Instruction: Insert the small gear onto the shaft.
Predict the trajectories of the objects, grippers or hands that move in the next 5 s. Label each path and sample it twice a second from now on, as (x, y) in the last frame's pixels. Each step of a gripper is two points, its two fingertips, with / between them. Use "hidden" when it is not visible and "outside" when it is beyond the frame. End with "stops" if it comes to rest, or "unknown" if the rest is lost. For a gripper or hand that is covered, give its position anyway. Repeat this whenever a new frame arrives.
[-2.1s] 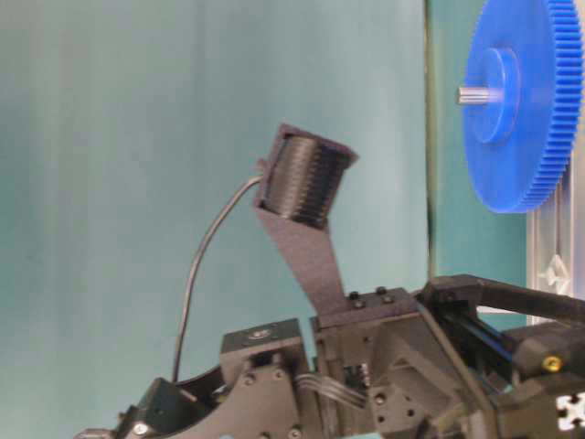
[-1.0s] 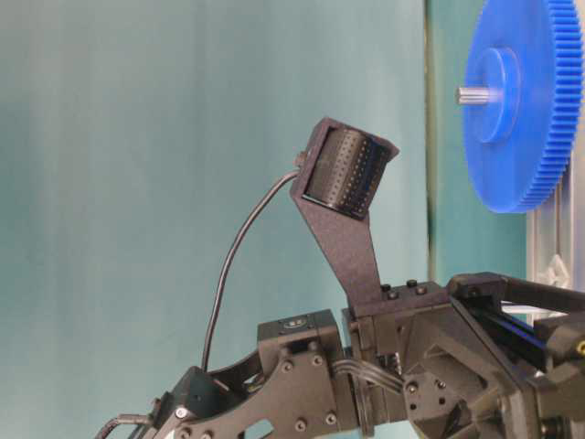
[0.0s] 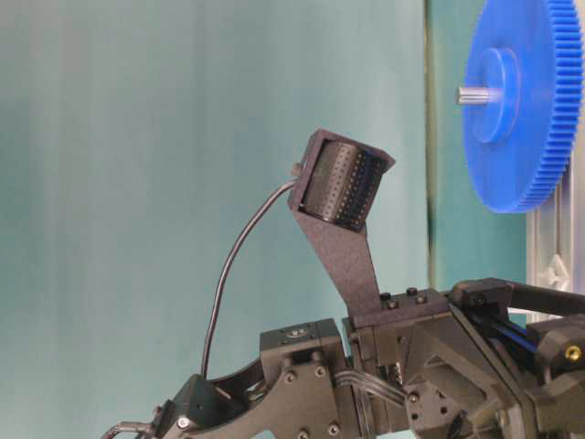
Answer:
small blue gear: hidden hidden hidden (558, 318) (463, 334) (384, 330) (391, 324) (419, 320) (460, 315) (477, 308) (479, 306)
black robot gripper: outside outside outside (572, 337)/(525, 301) (456, 358)/(416, 322) (374, 346)/(343, 313) (383, 333)/(354, 309) (413, 325)/(383, 308) (457, 319)/(423, 304) (474, 310)/(439, 298) (476, 307)/(441, 296)

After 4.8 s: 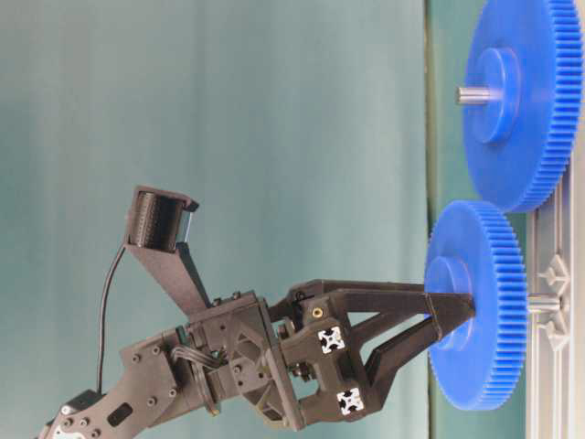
small blue gear: (476, 305) (482, 306) (488, 306) (507, 306) (518, 305) stops
black robot gripper: (474, 305)/(439, 295) (479, 309)/(445, 297) (484, 313)/(451, 299) (487, 331)/(450, 314) (481, 333)/(441, 315) (463, 320)/(425, 302) (423, 312)/(391, 293) (362, 303)/(339, 286) (324, 296)/(307, 282) (316, 305)/(302, 291) (301, 315)/(289, 299)

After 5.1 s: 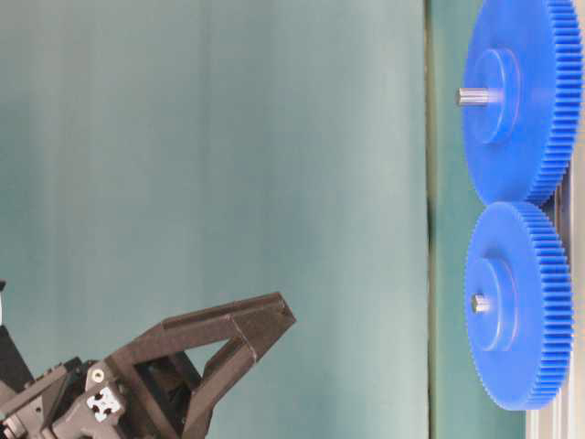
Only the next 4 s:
black robot gripper: (293, 316)/(282, 299) (299, 322)/(286, 303) (303, 326)/(291, 306) (306, 327)/(294, 307) (306, 327)/(294, 307) (307, 327)/(294, 307) (307, 327)/(294, 307) (314, 332)/(300, 311) (314, 332)/(300, 311)

